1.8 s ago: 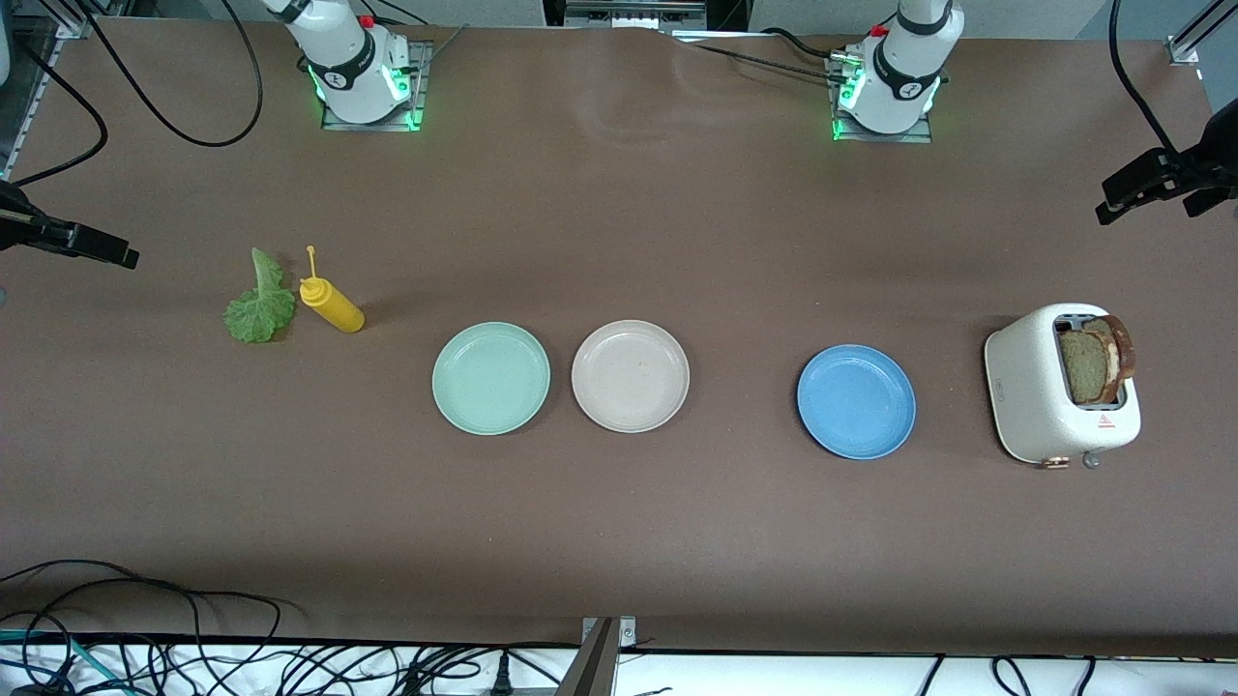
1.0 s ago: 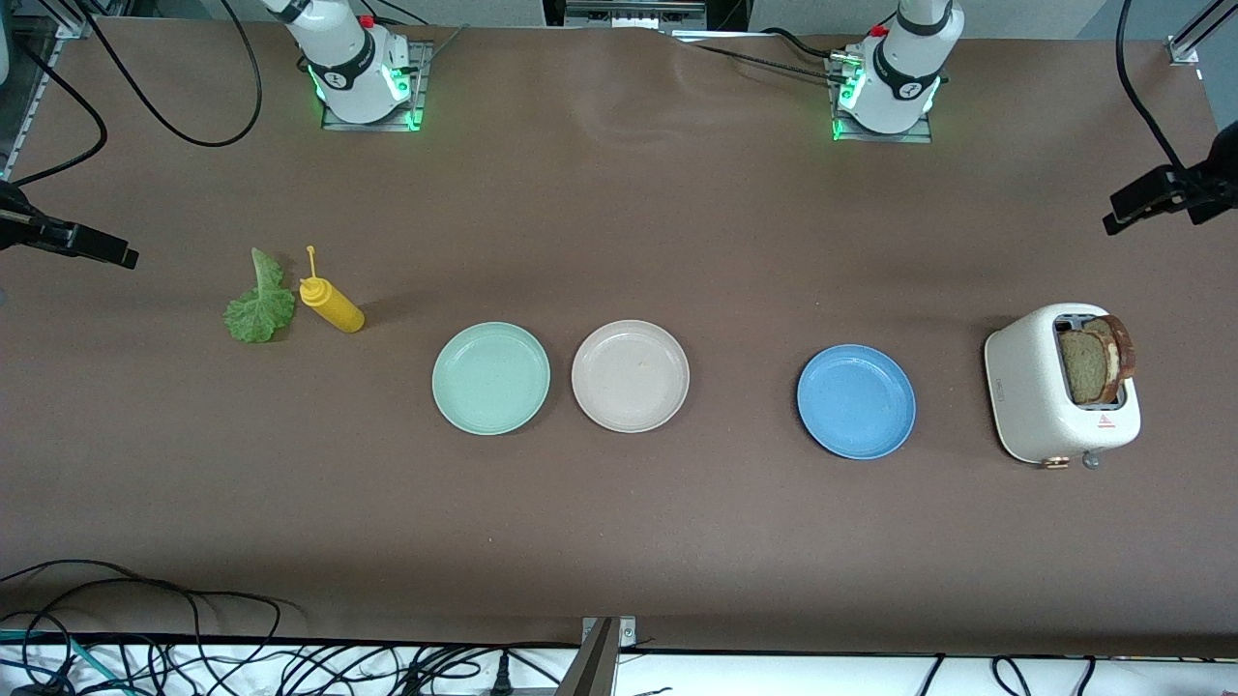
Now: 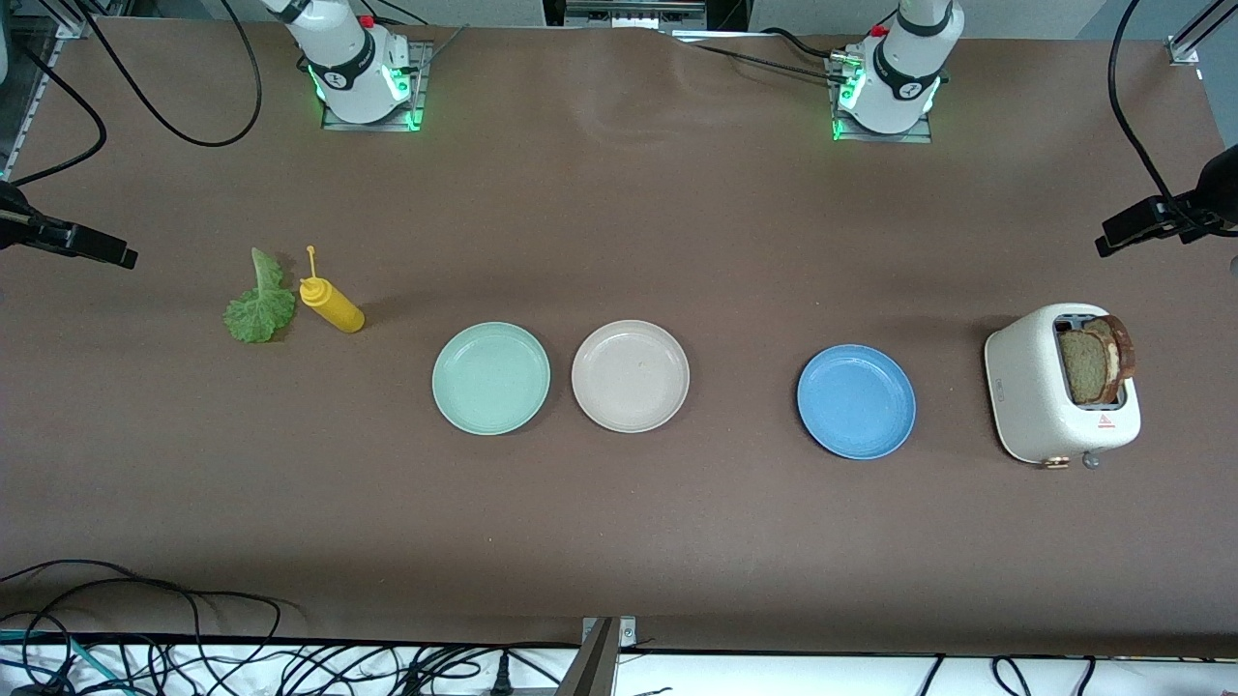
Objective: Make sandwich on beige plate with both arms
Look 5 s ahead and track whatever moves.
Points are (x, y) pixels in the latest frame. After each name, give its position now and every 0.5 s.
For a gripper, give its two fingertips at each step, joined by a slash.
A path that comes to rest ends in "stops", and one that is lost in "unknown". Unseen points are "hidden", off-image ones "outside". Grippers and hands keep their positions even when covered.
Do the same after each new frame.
robot's left gripper: (1103, 248)/(1178, 235) (1111, 247)/(1189, 232) (1113, 247)/(1190, 232) (1113, 247)/(1190, 232) (1113, 247)/(1191, 232) (1114, 247)/(1192, 232) (1115, 247)/(1192, 231) (1115, 247)/(1192, 231) (1116, 252)/(1192, 236) (1113, 268)/(1186, 250) (1124, 329)/(1191, 309)

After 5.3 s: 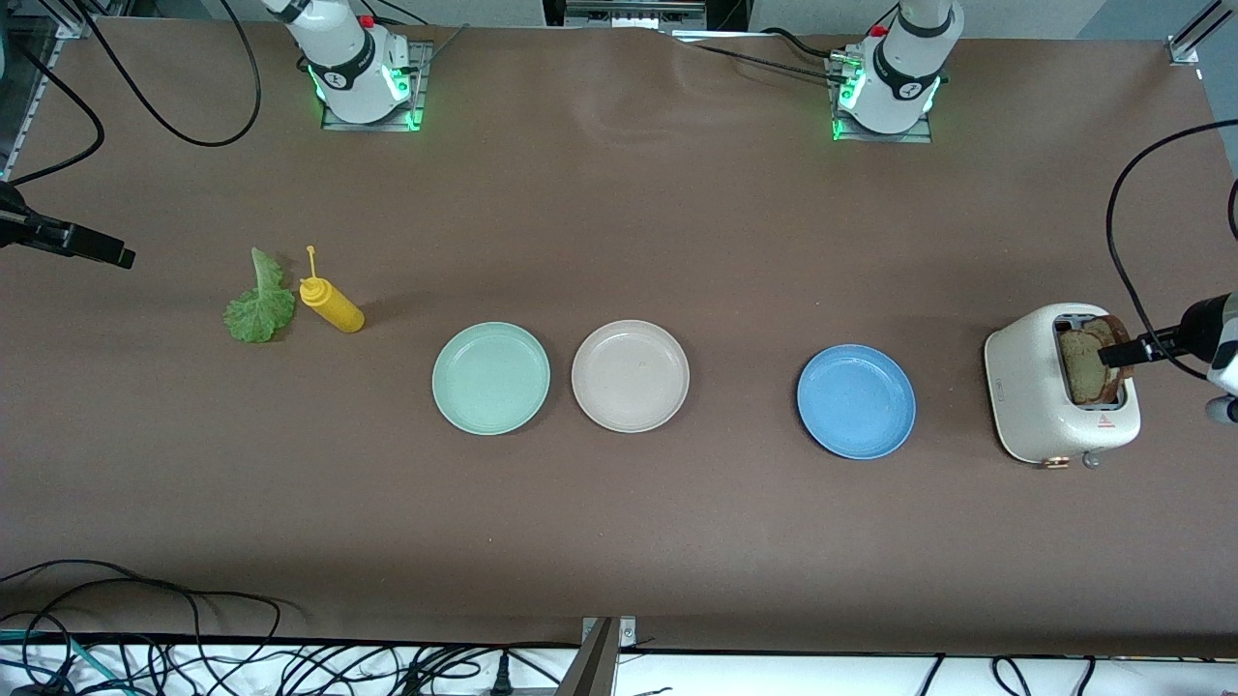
bread slice: (1085, 367) (1085, 367) (1085, 367) (1086, 364) (1115, 329) (1118, 310) (1040, 323) (926, 343) (814, 360) (704, 360) (634, 367)
robot's left gripper: (1105, 355)/(1171, 337) (1081, 381)/(1142, 365) (1093, 379)/(1123, 371) (1104, 373)/(1111, 371) (1149, 333)/(1155, 332) (1169, 308)/(1175, 307) (1088, 330)/(1094, 330) (956, 354)/(961, 354) (847, 368)/(850, 367) (730, 372)/(733, 371) (656, 380)/(659, 379)

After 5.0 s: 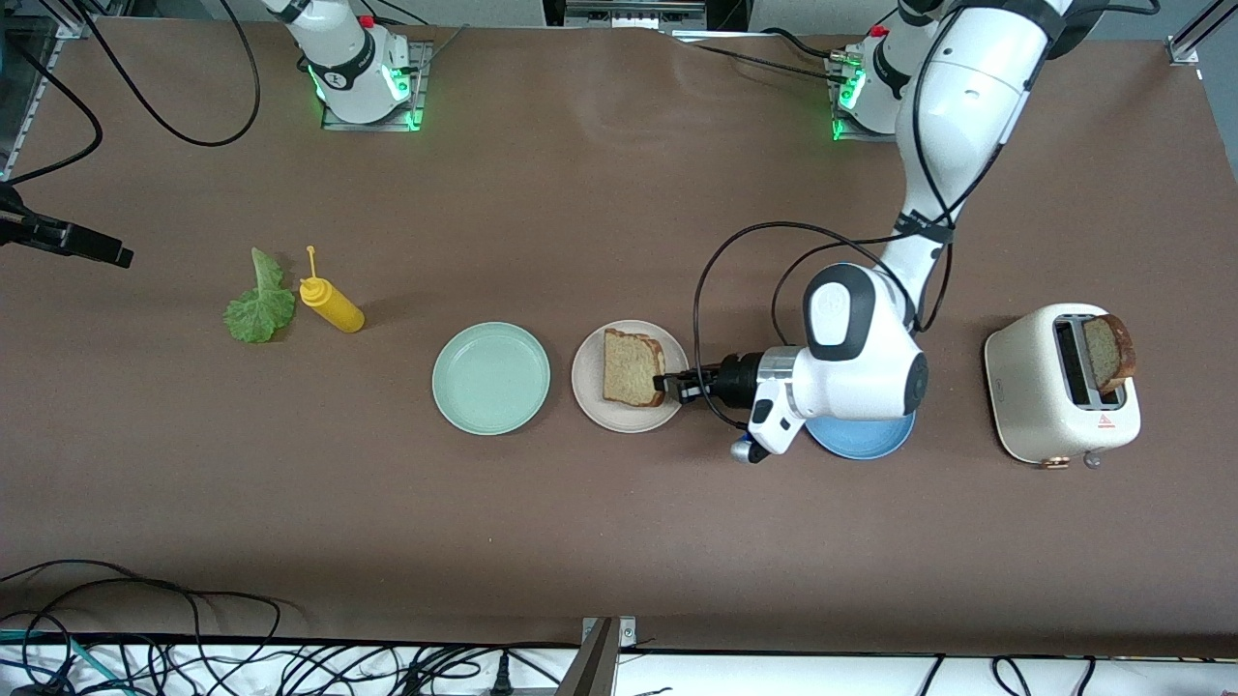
bread slice: (632, 367) (628, 378) (626, 389) (634, 397) (644, 400) stops
robot's left gripper: (655, 380)/(658, 379) (649, 394)/(652, 392) (647, 401)/(650, 400) (663, 413)/(672, 410) (705, 433)/(736, 417) (714, 440)/(748, 424) (849, 453)/(899, 447) (1008, 338)/(1077, 334) (1119, 262)/(1201, 247) (1132, 253)/(1214, 236) (1131, 252)/(1213, 236)
robot's right gripper: (56, 243)/(125, 259) (56, 243)/(125, 259) (56, 243)/(125, 259) (55, 243)/(125, 259) (55, 243)/(124, 259) (55, 243)/(124, 259) (75, 248)/(144, 261) (97, 261)/(163, 274) (151, 296)/(207, 311) (211, 290)/(260, 303) (227, 289)/(275, 302)

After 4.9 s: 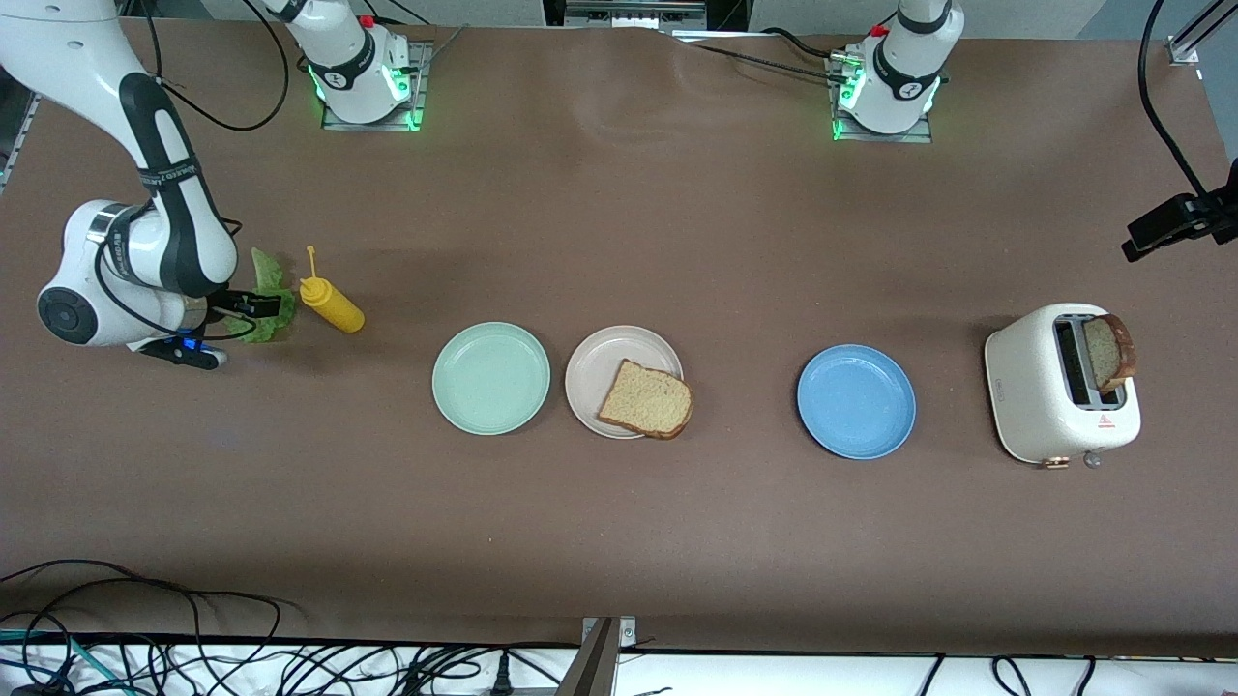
green lettuce leaf: (261, 302) (261, 302) (253, 307) (244, 313) (236, 319) (354, 359) (473, 400) (592, 440) (620, 424) (647, 406) (647, 412)
robot's right gripper: (226, 288)/(274, 301) (241, 291)/(275, 300) (255, 295)/(261, 297) (226, 292)/(229, 293) (228, 305)/(232, 305) (316, 328)/(319, 328) (484, 387)/(487, 386) (579, 425)/(582, 423) (616, 412)/(619, 411) (635, 393)/(638, 392) (624, 401)/(650, 382)

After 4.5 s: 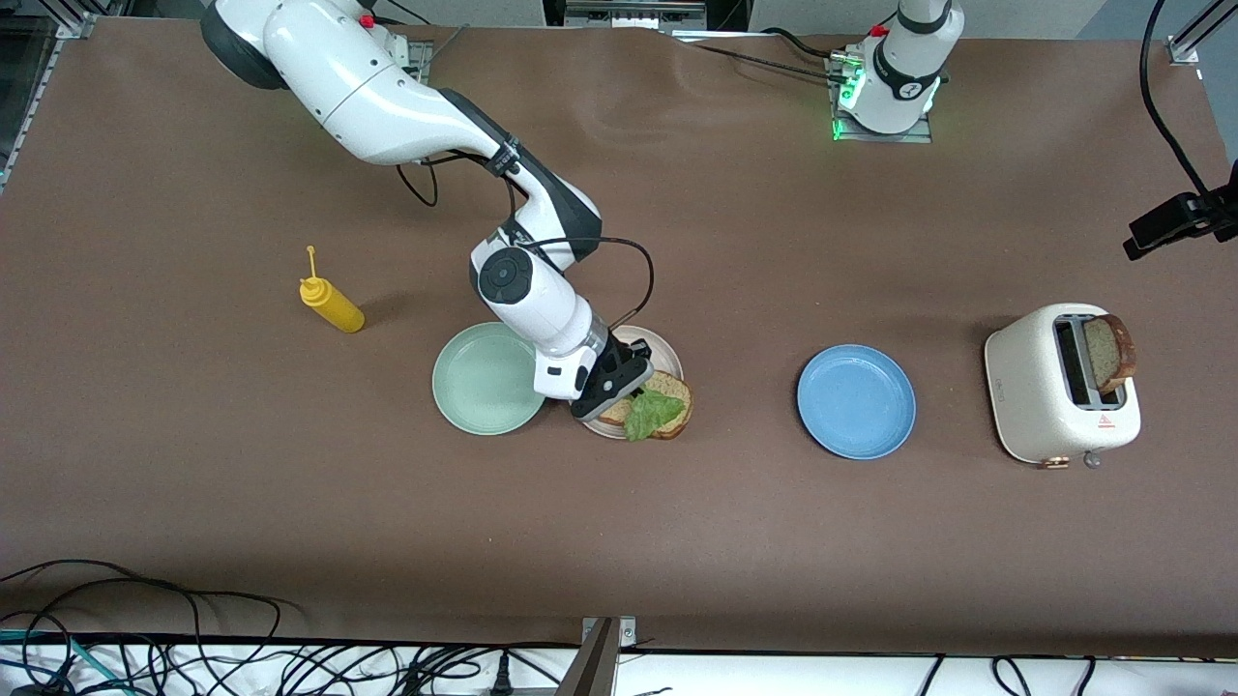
robot's right gripper: (635, 393)/(638, 392) (624, 401)/(650, 382) (583, 423)/(624, 396) (413, 396)/(473, 371) (261, 361)/(330, 344) (127, 333)/(201, 323) (126, 341)/(184, 324) (180, 346)/(209, 309) (215, 348)/(233, 304) (245, 346)/(258, 301) (273, 344)/(286, 294)

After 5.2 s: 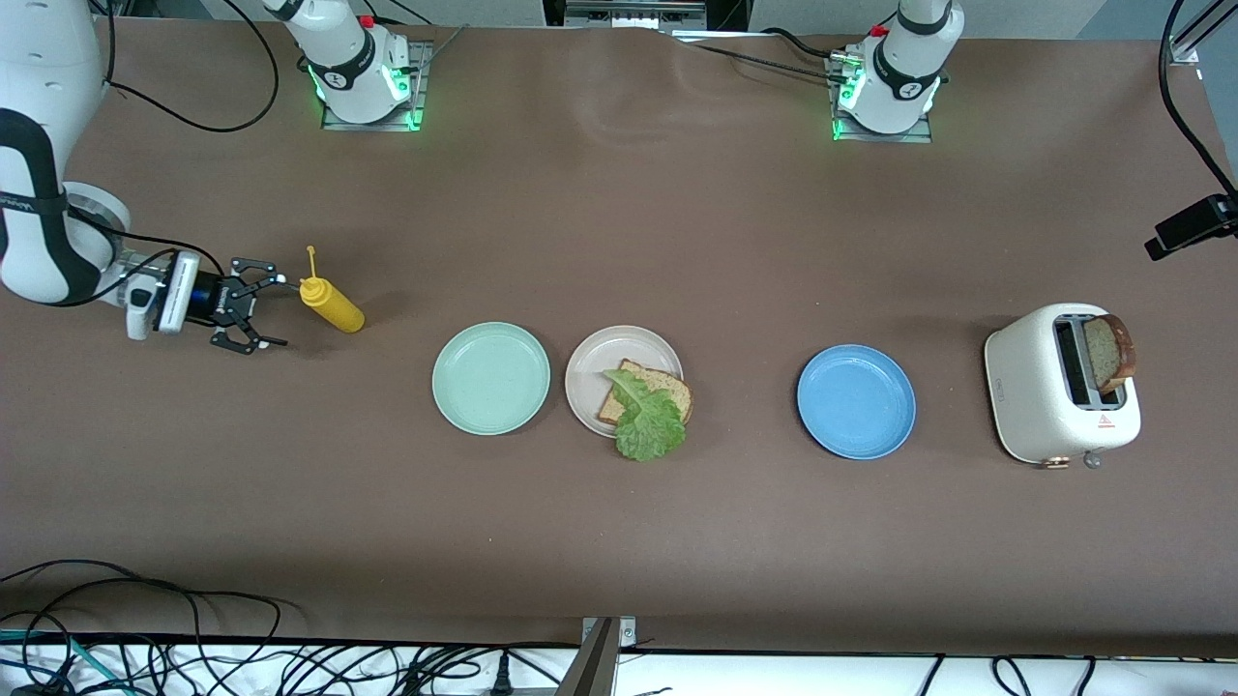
yellow mustard bottle: (331, 304) (331, 304) (331, 304) (332, 304) (338, 316) (352, 341) (383, 358) (439, 359) (495, 361) (516, 361) (511, 358)
robot's right gripper: (288, 341)/(301, 291) (311, 336)/(323, 287) (322, 329)/(332, 280) (340, 330)/(348, 285) (355, 324)/(359, 305) (370, 356)/(373, 344) (400, 369)/(402, 361) (438, 373)/(441, 365) (489, 365)/(492, 358) (507, 368)/(509, 362) (499, 364)/(501, 359)

